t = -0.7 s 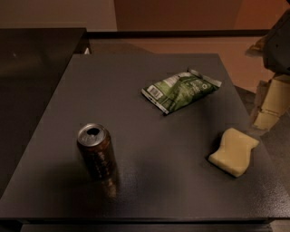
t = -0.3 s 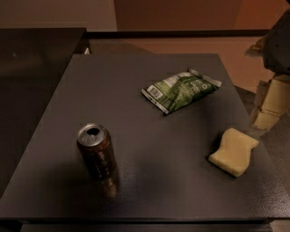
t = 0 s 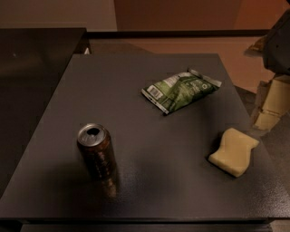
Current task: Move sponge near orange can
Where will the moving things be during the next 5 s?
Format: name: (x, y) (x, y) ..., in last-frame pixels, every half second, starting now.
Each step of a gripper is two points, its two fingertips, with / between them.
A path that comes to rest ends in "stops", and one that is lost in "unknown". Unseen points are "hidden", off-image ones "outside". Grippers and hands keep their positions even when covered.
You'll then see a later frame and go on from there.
yellow sponge: (234, 152) (234, 152) (234, 152) (234, 152) (234, 152) (234, 152) (232, 155) (224, 149) (203, 145) (175, 144) (149, 149)
robot gripper: (245, 53)/(256, 134) (244, 62)/(260, 142) (240, 77)/(262, 156) (234, 94)/(263, 174) (229, 109)/(258, 182) (223, 121)/(250, 186) (222, 133)/(240, 179) (215, 130)/(231, 172) (197, 127)/(210, 167) (172, 126)/(182, 167) (147, 130)/(156, 171)

